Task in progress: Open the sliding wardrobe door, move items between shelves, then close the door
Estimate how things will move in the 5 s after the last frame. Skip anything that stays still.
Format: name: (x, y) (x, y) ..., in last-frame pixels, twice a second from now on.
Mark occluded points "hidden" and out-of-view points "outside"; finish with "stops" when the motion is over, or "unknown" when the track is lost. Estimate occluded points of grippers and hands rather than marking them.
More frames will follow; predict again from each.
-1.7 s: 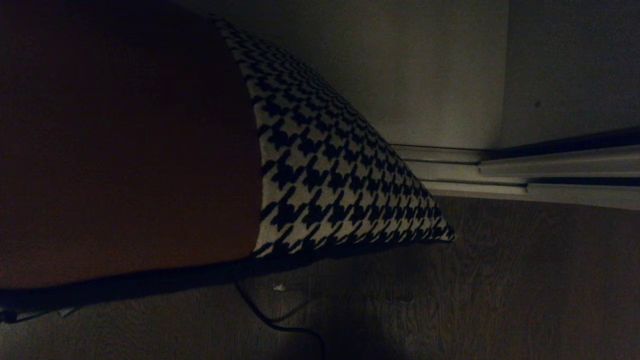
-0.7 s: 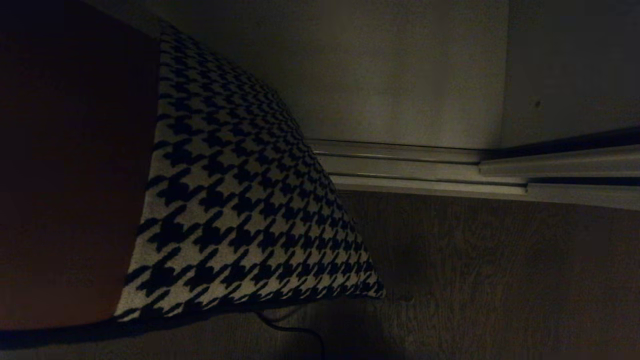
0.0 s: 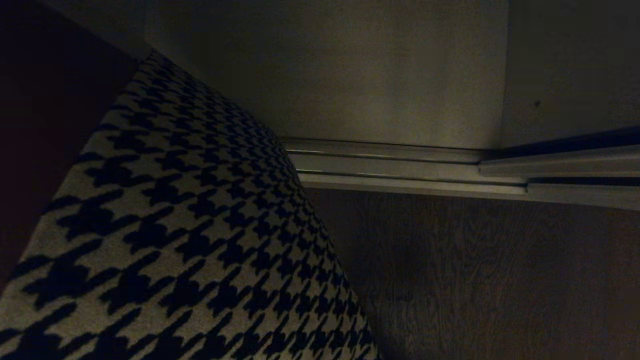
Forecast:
houndstooth cushion with dark back: (145, 212) (139, 211) (134, 210) (131, 208) (131, 207) (141, 211) (145, 217) (145, 224) (145, 234) (145, 242) (135, 237)
pale blue sliding wardrobe door: (590, 195) (590, 195) (590, 195) (590, 195) (590, 195) (590, 195) (588, 198) (586, 201) (582, 206) (580, 212) (579, 216)

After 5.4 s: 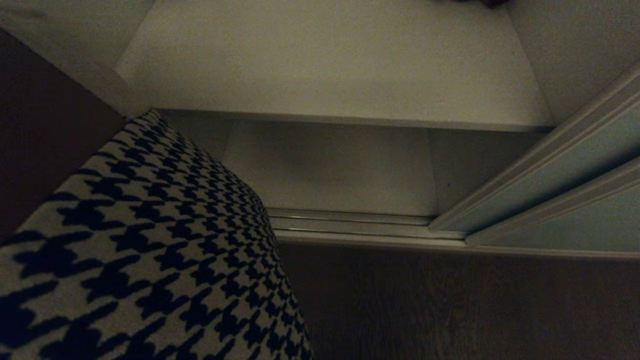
houndstooth cushion with dark back: (122, 230) (119, 238) (118, 241) (118, 245) (118, 246) (118, 248) (117, 250) (117, 253) (115, 254) (150, 211) (300, 126)
pale blue sliding wardrobe door: (578, 220) (576, 221) (575, 222) (575, 222) (575, 222) (575, 223) (577, 237) (579, 279) (580, 308) stops

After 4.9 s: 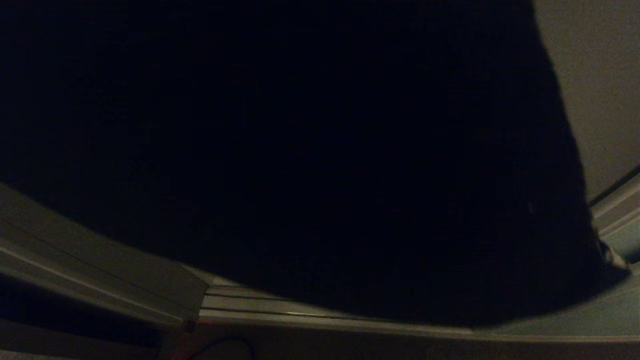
houndstooth cushion with dark back: (300, 130) (296, 104) (296, 89) (299, 86) (313, 88) (331, 115) (329, 129) (328, 132) (328, 132) (328, 132) (328, 121)
robot's left gripper: outside outside outside outside outside outside outside (213, 23) (255, 170) (281, 181) (281, 152)

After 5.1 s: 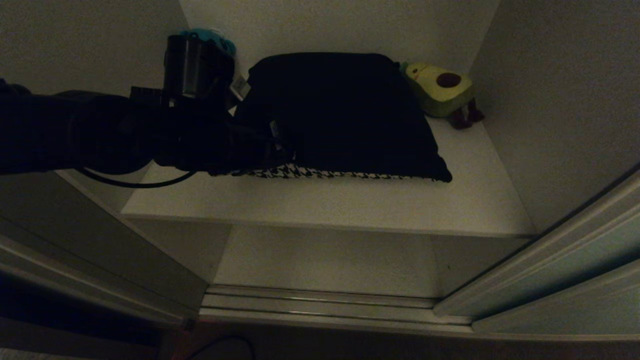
robot's left gripper: (282, 150) (259, 115) (73, 44) outside outside outside outside stops

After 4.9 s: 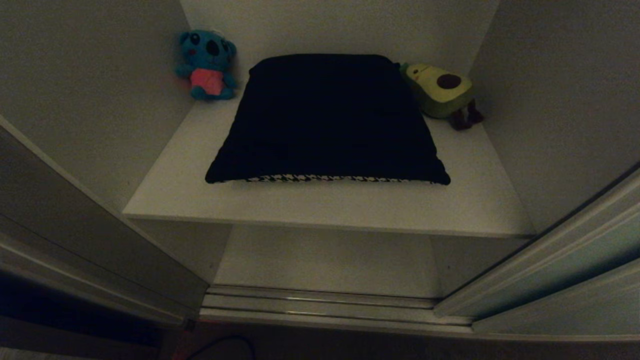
houndstooth cushion with dark back: (328, 122) (328, 122) (326, 99) stops
pale blue sliding wardrobe door: (580, 308) (580, 308) (578, 263) (578, 255) stops

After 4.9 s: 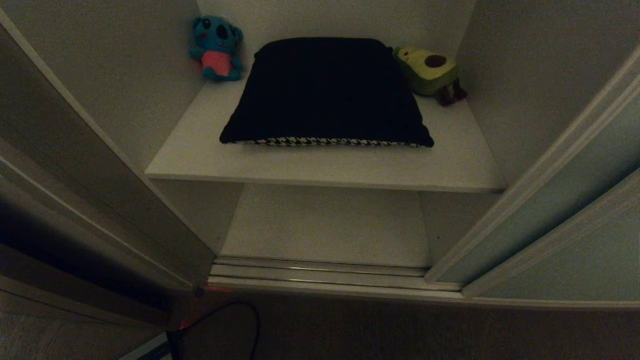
pale blue sliding wardrobe door: (579, 255) (576, 246) (572, 235) (565, 219) (560, 205) (557, 195) (556, 192) (552, 186) (548, 180) (541, 172) (538, 170)
robot's right gripper: outside outside outside outside outside outside outside outside (592, 91) (518, 96) (585, 61)

